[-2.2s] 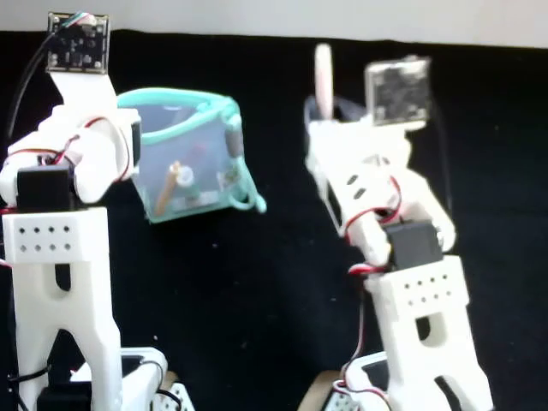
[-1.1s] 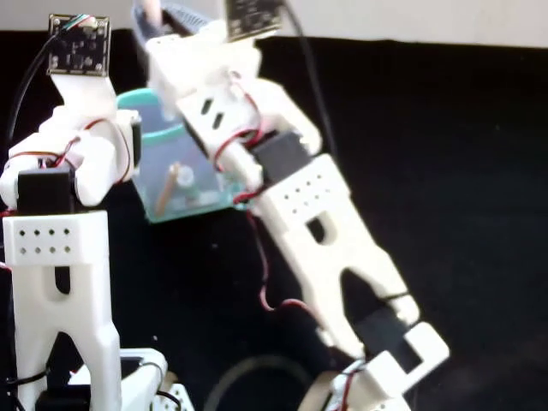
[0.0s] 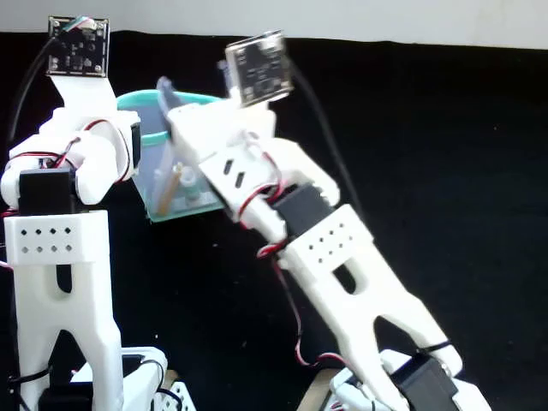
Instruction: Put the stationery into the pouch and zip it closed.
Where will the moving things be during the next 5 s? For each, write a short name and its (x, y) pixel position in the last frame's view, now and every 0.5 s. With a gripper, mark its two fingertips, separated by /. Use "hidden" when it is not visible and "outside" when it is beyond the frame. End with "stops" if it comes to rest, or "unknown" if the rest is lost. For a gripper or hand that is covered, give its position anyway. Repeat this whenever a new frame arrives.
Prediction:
translucent pouch with mint zipper: (181, 154) (181, 154) (181, 154) (181, 154) (181, 154) (181, 154) (181, 154) (182, 154) (184, 154) (194, 159) (224, 176)
white pen: (164, 169) (165, 168) (165, 168) (165, 168) (165, 168) (165, 168) (165, 168) (165, 168) (166, 168) (174, 173) (203, 199)
orange pen: (170, 189) (170, 189) (170, 189) (170, 189) (170, 189) (170, 189) (170, 189) (170, 189) (171, 189) (178, 193) (206, 207)
green and white glue stick: (190, 185) (190, 185) (190, 185) (190, 185) (190, 185) (190, 185) (190, 185) (190, 185) (191, 185) (196, 188) (215, 198)
left gripper: (117, 136)/(122, 139) (117, 136)/(122, 139) (117, 136)/(122, 139) (117, 136)/(122, 139) (117, 137)/(122, 140) (117, 138)/(122, 140) (117, 138)/(122, 140) (117, 138)/(122, 140) (119, 138)/(124, 141) (131, 141)/(137, 143) (163, 151)/(169, 154)
right gripper: (163, 79)/(223, 63) (194, 130)/(244, 115) (226, 180)/(265, 167) (251, 217)/(281, 204) (249, 199)/(270, 190) (250, 188)/(259, 184) (268, 167)/(276, 164) (306, 134)/(315, 130) (348, 80)/(359, 74) (364, 58)/(374, 52) (377, 58)/(388, 53)

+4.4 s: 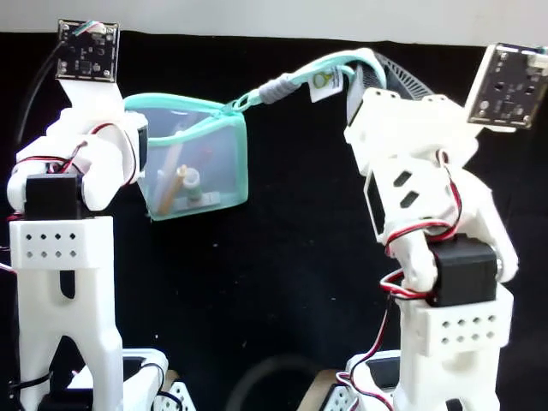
translucent pouch with mint zipper: (188, 155) (218, 173) (248, 190) (278, 208) (263, 216) (294, 208) (291, 204) (300, 199) (310, 190) (312, 209) (307, 224)
white pen: (169, 168) (197, 193) (226, 219) (254, 245) (233, 242) (269, 233) (266, 232) (270, 214) (277, 199) (285, 205) (285, 220)
orange pen: (173, 190) (200, 204) (228, 218) (255, 232) (241, 234) (275, 232) (280, 231) (274, 221) (279, 212) (285, 215) (283, 225)
green and white glue stick: (193, 186) (211, 196) (230, 207) (248, 218) (244, 224) (276, 223) (270, 229) (291, 229) (295, 224) (287, 233) (276, 243)
left gripper: (125, 139)/(130, 141) (157, 149)/(162, 152) (189, 159)/(195, 162) (221, 169)/(227, 172) (238, 207)/(243, 211) (293, 245)/(297, 250) (301, 264)/(304, 270) (301, 221)/(306, 226) (270, 172)/(275, 176) (275, 163)/(280, 167) (277, 158)/(283, 163)
right gripper: (361, 58)/(372, 52) (374, 58)/(385, 53) (388, 58)/(399, 53) (401, 58)/(413, 53) (437, 22)/(450, 16) (446, 4)/(459, 0) (451, 0)/(465, 0) (454, 0)/(467, 0) (441, 5)/(455, 3) (416, 17)/(432, 10) (396, 23)/(414, 13)

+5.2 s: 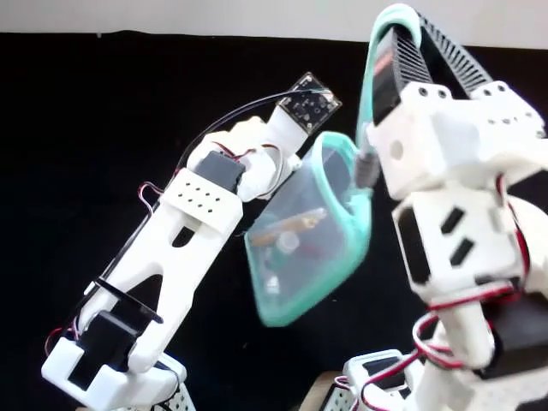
translucent pouch with mint zipper: (310, 229) (315, 229) (306, 238) (300, 247) (285, 237) (276, 226) (289, 215) (310, 218) (312, 213) (309, 207) (308, 199)
white pen: (288, 224) (290, 224) (285, 230) (285, 235) (274, 229) (264, 223) (267, 216) (287, 215) (284, 211) (276, 208) (272, 209)
orange pen: (284, 231) (288, 234) (283, 238) (282, 243) (273, 237) (266, 230) (271, 223) (289, 223) (287, 219) (282, 216) (279, 218)
green and white glue stick: (281, 249) (287, 253) (278, 258) (273, 262) (266, 258) (263, 254) (280, 248) (298, 247) (299, 241) (296, 236) (296, 230)
left gripper: (279, 159)/(284, 164) (275, 158)/(280, 162) (274, 162)/(281, 167) (272, 164)/(284, 173) (223, 155)/(247, 165) (190, 158)/(229, 174) (236, 204)/(292, 238) (310, 202)/(361, 237) (319, 195)/(356, 222) (311, 192)/(335, 211) (288, 191)/(305, 204)
right gripper: (396, 23)/(413, 14) (343, 36)/(360, 27) (324, 40)/(339, 33) (307, 44)/(322, 39) (311, 25)/(325, 19) (315, 8)/(330, 3) (325, 0)/(340, 0) (340, 0)/(355, 0) (349, 0)/(365, 0) (360, 0)/(376, 0) (380, 0)/(396, 0)

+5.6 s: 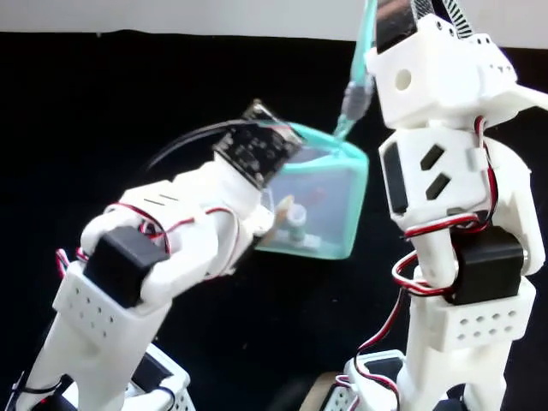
translucent pouch with mint zipper: (307, 190) (315, 183) (322, 198) (320, 212) (313, 221) (305, 231) (304, 233) (307, 232) (308, 224) (299, 218) (287, 212)
white pen: (266, 210) (277, 194) (299, 191) (318, 199) (316, 211) (313, 222) (313, 224) (312, 223) (313, 212) stops
orange pen: (277, 220) (289, 206) (302, 209) (316, 210) (311, 222) (306, 234) (305, 236) (305, 236) (306, 224) (298, 220) (287, 219)
green and white glue stick: (296, 223) (305, 218) (307, 229) (303, 237) (299, 245) (295, 254) (294, 255) (295, 254) (296, 246) (284, 238) (270, 231)
left gripper: (260, 190)/(268, 195) (261, 169)/(270, 174) (268, 149)/(285, 157) (294, 148)/(324, 163) (244, 153)/(275, 165) (194, 157)/(226, 167) (224, 222)/(269, 259) (271, 255)/(322, 300) (284, 233)/(327, 272) (277, 219)/(304, 242) (267, 208)/(277, 213)
right gripper: (402, 0)/(420, 0) (390, 0)/(406, 0) (377, 0)/(394, 0) (369, 1)/(387, 1) (353, 9)/(367, 8) (336, 16)/(348, 15) (336, 17)/(347, 16) (354, 14)/(365, 14) (365, 11)/(375, 13) stops

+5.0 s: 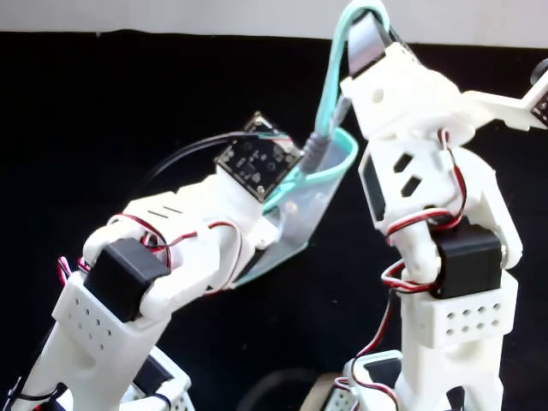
translucent pouch with mint zipper: (287, 212) (287, 214) (284, 205) (295, 209) (277, 207) (212, 159) (182, 152) (210, 191) (251, 226) (258, 258) (259, 264)
white pen: (310, 214) (312, 217) (299, 220) (314, 222) (301, 216) (233, 162) (192, 146) (206, 172) (236, 196) (249, 223) (252, 228)
orange pen: (287, 219) (287, 223) (277, 223) (290, 223) (278, 220) (214, 167) (180, 151) (199, 177) (232, 202) (244, 231) (247, 237)
green and white glue stick: (270, 231) (270, 231) (263, 229) (276, 226) (265, 224) (203, 176) (162, 164) (176, 190) (214, 211) (228, 245) (230, 252)
left gripper: (267, 208)/(277, 213) (268, 212)/(277, 218) (259, 209)/(268, 214) (267, 210)/(275, 215) (250, 205)/(259, 210) (196, 152)/(205, 157) (198, 143)/(206, 148) (258, 190)/(269, 199) (296, 201)/(318, 217) (278, 144)/(311, 161) (122, 101)/(130, 103)
right gripper: (366, 11)/(377, 13) (446, 9)/(456, 11) (513, 88)/(521, 88) (538, 108)/(540, 109) (476, 100)/(499, 105) (347, 134)/(388, 135) (295, 193)/(336, 191) (302, 238)/(340, 233) (321, 251)/(357, 244) (348, 225)/(391, 226) (365, 218)/(378, 218)

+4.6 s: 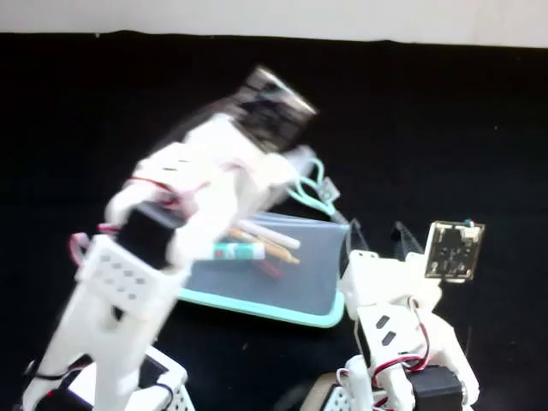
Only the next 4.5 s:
left gripper: (274, 133)/(310, 150) (112, 119)/(120, 120) (75, 202)/(81, 202) (91, 258)/(97, 258) (106, 289)/(111, 289) stops
right gripper: (354, 219)/(397, 222) (364, 221)/(376, 221) (359, 237)/(366, 236) (357, 255)/(364, 254) (354, 283)/(361, 282) (354, 290)/(360, 289) stops

